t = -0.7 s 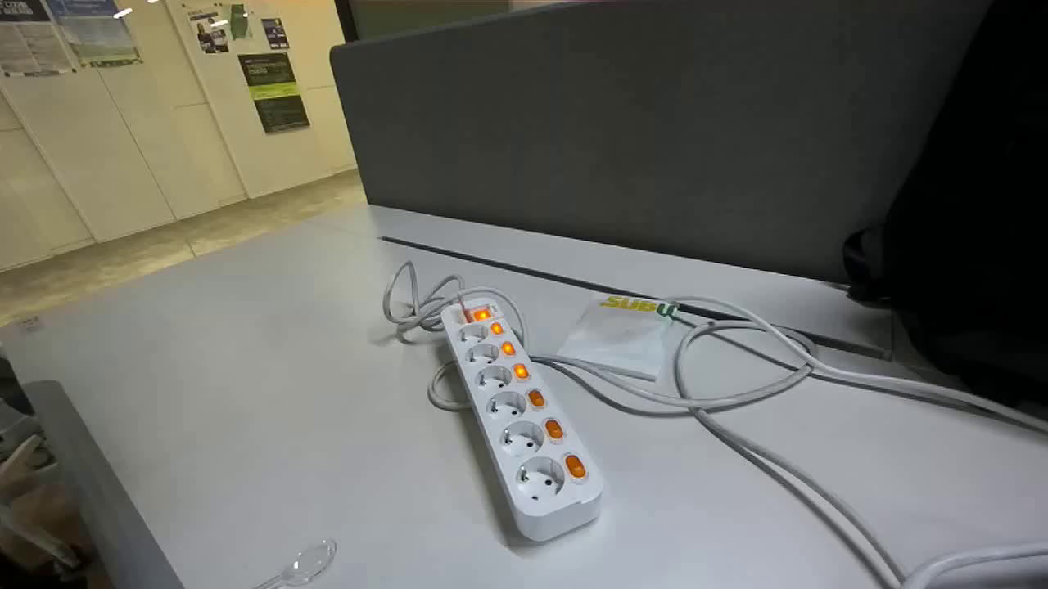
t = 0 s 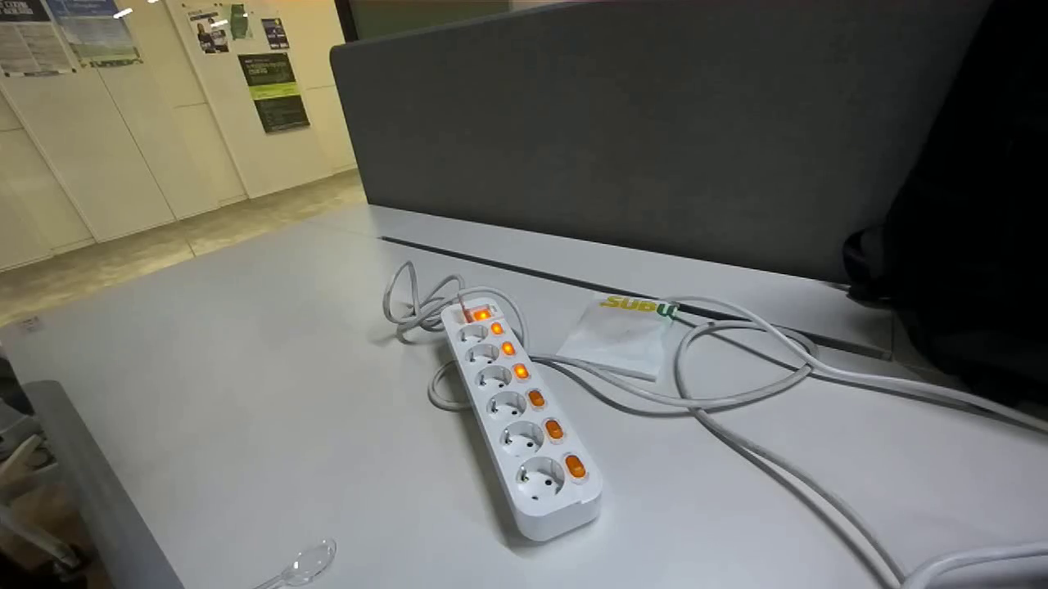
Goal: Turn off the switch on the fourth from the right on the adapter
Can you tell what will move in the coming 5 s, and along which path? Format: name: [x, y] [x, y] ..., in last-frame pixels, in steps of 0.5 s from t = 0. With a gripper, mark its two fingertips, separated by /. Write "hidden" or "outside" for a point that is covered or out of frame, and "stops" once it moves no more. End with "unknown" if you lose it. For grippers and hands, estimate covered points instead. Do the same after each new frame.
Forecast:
black two-finger robot gripper: outside outside outside [444, 159]/[424, 128] [482, 222]/[460, 180] [481, 243]/[465, 196] [520, 281]/[504, 239] [534, 321]/[526, 301] [527, 349]/[524, 341] [522, 357]/[521, 349] [524, 374]/[522, 366]

